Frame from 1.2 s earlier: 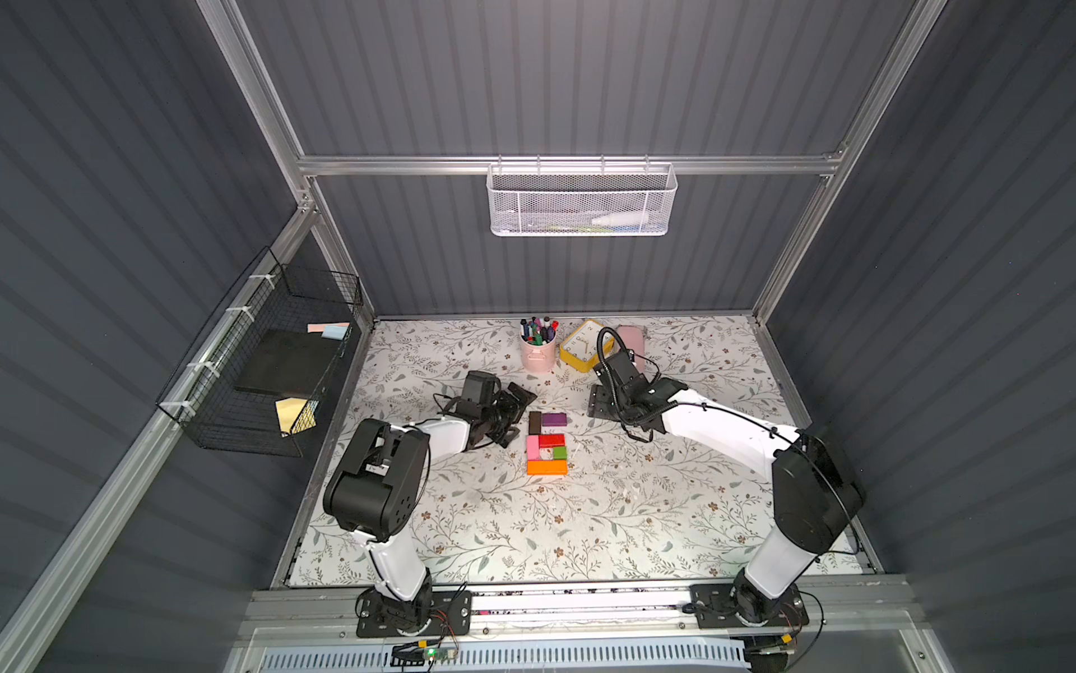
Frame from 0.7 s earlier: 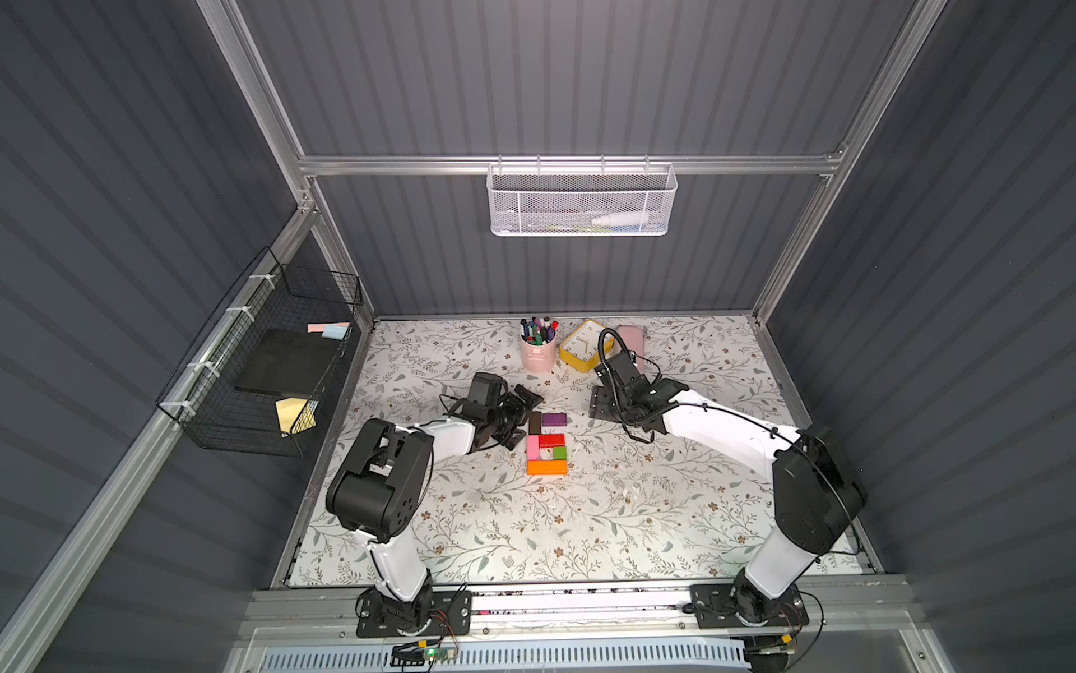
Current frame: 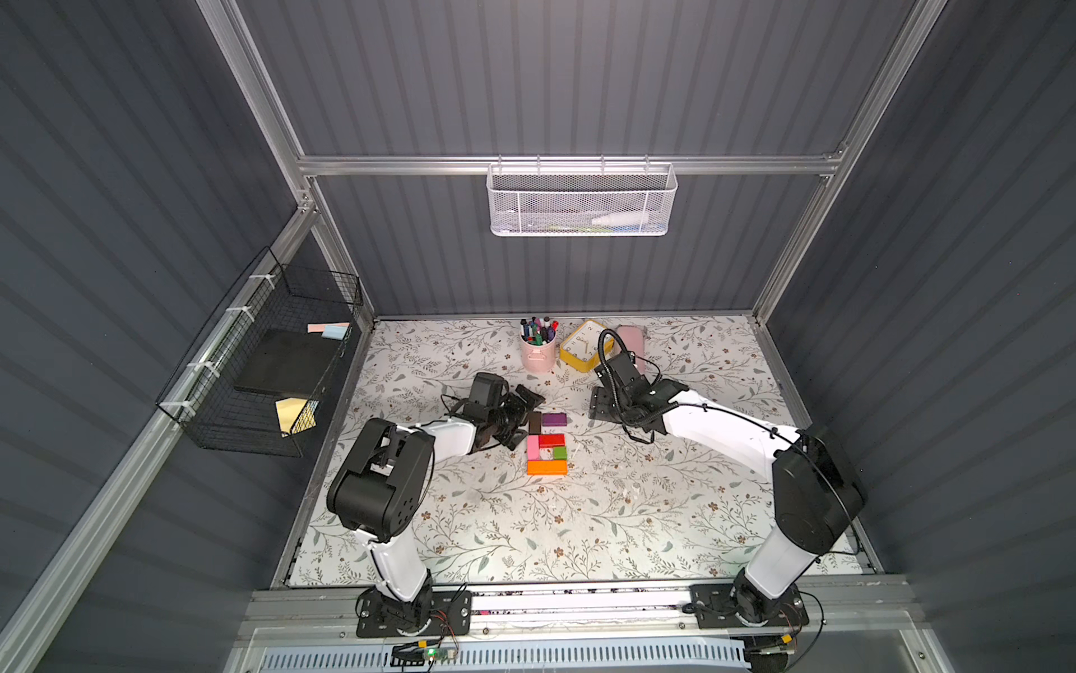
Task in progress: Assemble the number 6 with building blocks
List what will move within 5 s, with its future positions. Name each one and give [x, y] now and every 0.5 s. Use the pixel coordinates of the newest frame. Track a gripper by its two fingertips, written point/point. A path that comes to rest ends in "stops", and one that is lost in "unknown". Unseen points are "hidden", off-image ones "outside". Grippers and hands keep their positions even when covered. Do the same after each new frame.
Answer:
robot's right gripper: [593, 404]/[623, 409] [593, 404]/[623, 409] [593, 404]/[622, 409] [584, 405]/[612, 410] [565, 416]/[591, 419] [553, 412]/[578, 415] [549, 415]/[574, 418] [545, 417]/[570, 420] stops

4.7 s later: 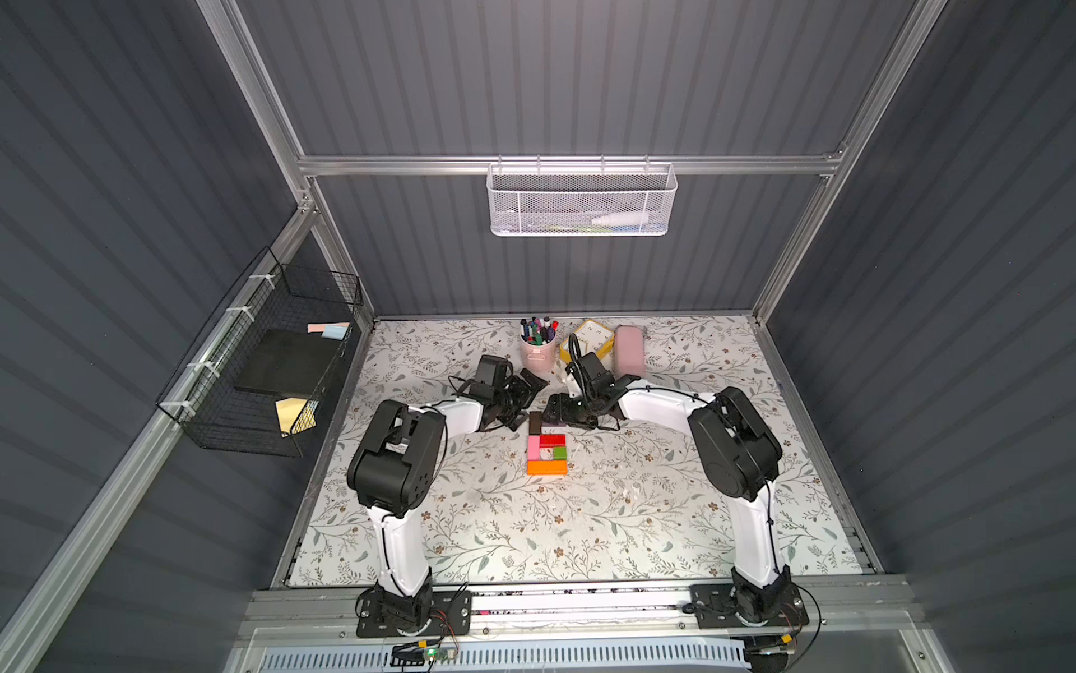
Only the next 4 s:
robot's left gripper: [528, 413]/[545, 383] [527, 413]/[544, 383] [495, 422]/[518, 393] [428, 400]/[463, 375] [398, 402]/[441, 385] stops
robot's right gripper: [542, 419]/[565, 422] [542, 418]/[566, 422] [560, 393]/[586, 396] [632, 367]/[670, 372] [670, 373]/[712, 380] [693, 391]/[738, 400] [701, 402]/[745, 410] [699, 395]/[740, 402] [697, 396]/[737, 403]

